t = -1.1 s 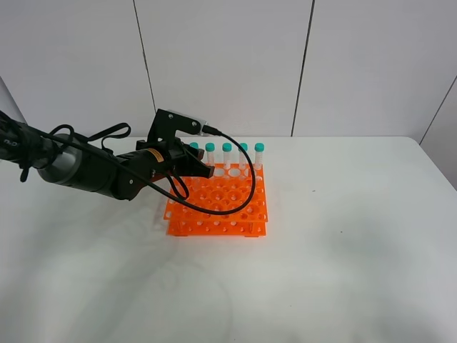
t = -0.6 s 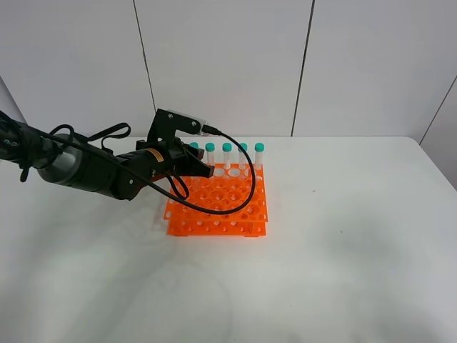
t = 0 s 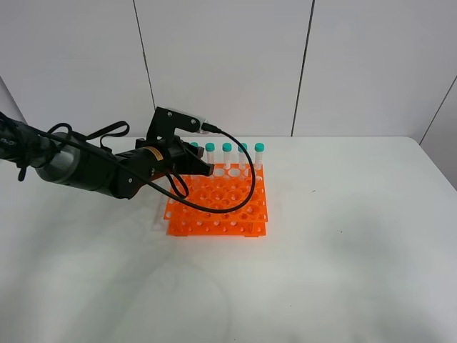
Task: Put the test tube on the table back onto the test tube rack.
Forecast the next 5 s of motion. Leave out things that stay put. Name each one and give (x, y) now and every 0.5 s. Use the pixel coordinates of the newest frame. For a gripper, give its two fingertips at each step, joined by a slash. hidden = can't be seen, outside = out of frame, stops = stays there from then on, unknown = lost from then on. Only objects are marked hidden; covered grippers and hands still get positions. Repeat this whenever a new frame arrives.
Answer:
black robot gripper: (212, 170)/(203, 152) (211, 157)/(201, 139) (192, 131)/(183, 116) (144, 109)/(135, 96) (97, 110)/(86, 92) (36, 119)/(25, 108) outside outside outside outside outside

